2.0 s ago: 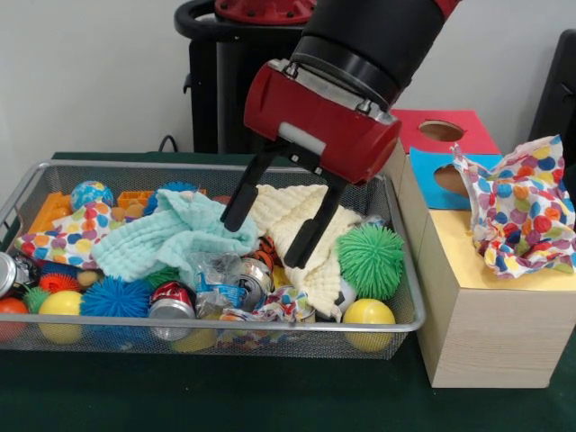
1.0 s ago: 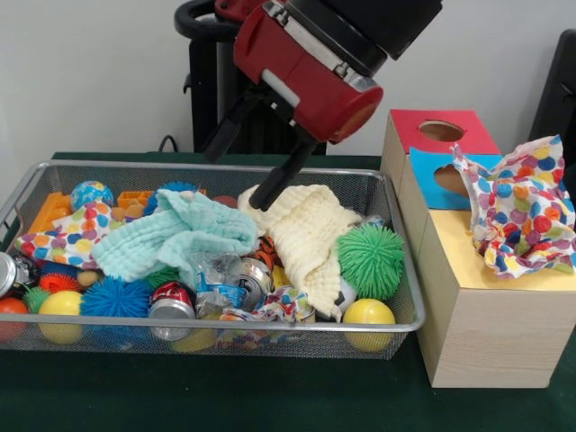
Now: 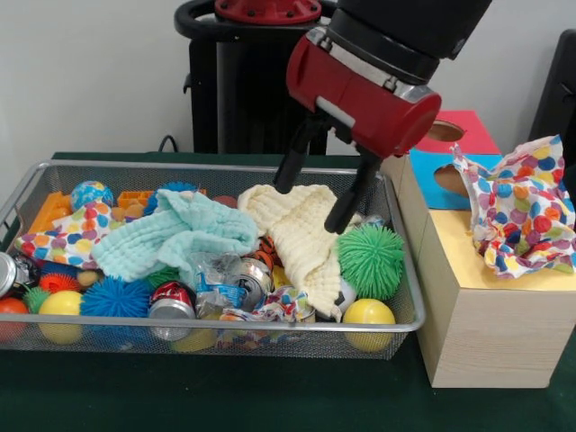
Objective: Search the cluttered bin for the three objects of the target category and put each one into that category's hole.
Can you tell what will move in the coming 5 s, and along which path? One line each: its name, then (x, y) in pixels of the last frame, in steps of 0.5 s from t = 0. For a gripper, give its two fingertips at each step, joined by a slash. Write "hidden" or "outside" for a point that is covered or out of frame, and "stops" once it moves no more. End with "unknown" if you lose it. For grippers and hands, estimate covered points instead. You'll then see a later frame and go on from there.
black two-finger robot gripper: (282, 191)/(334, 230) (303, 209)/(354, 246) (306, 262)/(353, 294) (310, 294)/(352, 325) (304, 317)/(341, 347) (313, 324)/(354, 351) (368, 337)/(421, 356) (415, 359)/(480, 361) (415, 378)/(486, 365) (426, 379)/(501, 361) (405, 362)/(479, 345)

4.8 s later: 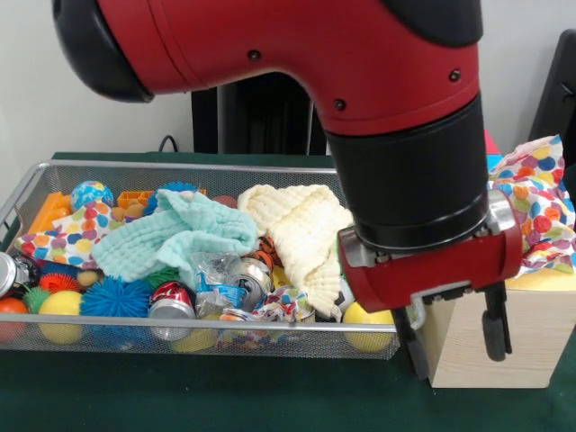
black two-finger robot gripper: (423, 378)/(499, 359) (377, 339)/(449, 325) (318, 299)/(385, 290) (281, 300)/(345, 294) (280, 306)/(342, 301) (277, 314)/(338, 309) (276, 323)/(332, 319) (276, 327)/(327, 324) (262, 312)/(310, 306) (254, 304)/(301, 295) (256, 307)/(304, 299)

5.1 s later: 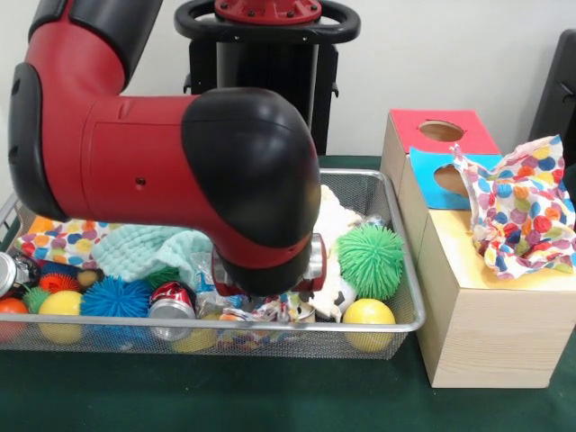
crumpled polka-dot paper: (262, 318) (261, 320) (261, 323) (260, 325) (260, 325) (260, 325) (262, 324) (264, 322) (273, 297) (259, 272) (246, 287)
black two-finger robot gripper: (256, 308)/(304, 301) (256, 318)/(303, 314) (256, 328)/(302, 323) (255, 333)/(299, 329) (254, 336)/(298, 332) (257, 336)/(295, 332) (271, 333)/(285, 332) (273, 331)/(287, 329) (282, 302)/(297, 299) (273, 268)/(290, 264) (261, 277)/(282, 273)

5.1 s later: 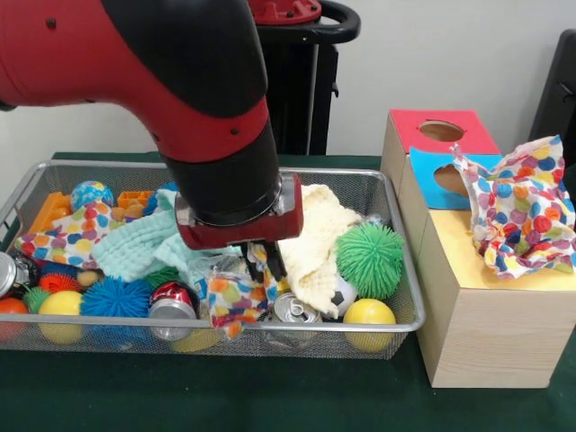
crumpled polka-dot paper: (243, 292) (280, 288) (336, 216) (436, 166) (574, 166) hidden hidden (438, 205) (375, 161) (358, 172) (402, 219)
black two-finger robot gripper: (258, 281)/(280, 276) (298, 269)/(324, 263) (355, 189)/(384, 178) (452, 135)/(479, 121) (574, 126)/(574, 110) outside (546, 207)/(553, 201) (470, 197)/(494, 189) (391, 150)/(418, 145) (379, 162)/(407, 163) (422, 215)/(452, 220)

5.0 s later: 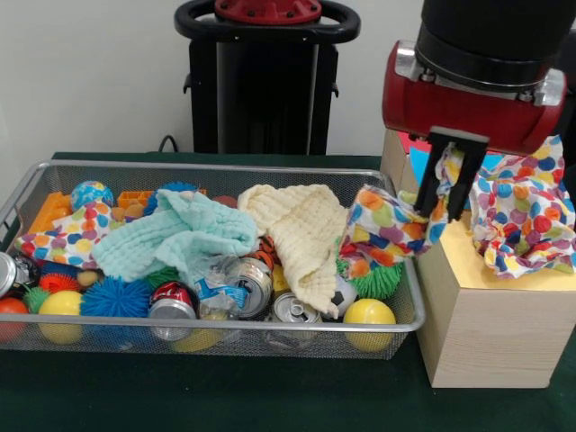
crumpled polka-dot paper: (402, 219) (419, 212) (423, 205) (459, 221) (495, 256) (503, 268) (506, 253) (507, 228) (507, 232) (502, 241) (504, 247)
black two-finger robot gripper: (422, 215)/(452, 220) (441, 209)/(472, 213) (445, 203)/(474, 208) (480, 214)/(509, 219) (517, 248)/(547, 252) (524, 261)/(551, 264) (524, 237)/(549, 240) (523, 210)/(548, 213) (521, 218)/(544, 221) (510, 236)/(533, 239) (508, 248)/(529, 252)

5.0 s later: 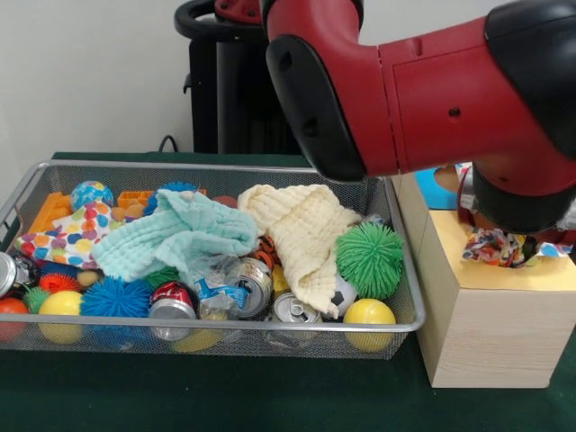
crumpled polka-dot paper: (520, 220) (520, 226) (521, 228) (521, 231) (522, 234) (522, 236) (522, 237) (523, 235) (524, 231) stops
black two-finger robot gripper: (508, 248)/(529, 252) (508, 255)/(529, 258) (509, 257)/(530, 260) (509, 259)/(530, 263) (507, 262)/(531, 265) (499, 262)/(538, 267) (497, 262)/(541, 267) (500, 261)/(547, 269) (504, 261)/(552, 272) (504, 261)/(553, 272) (502, 257)/(552, 267)

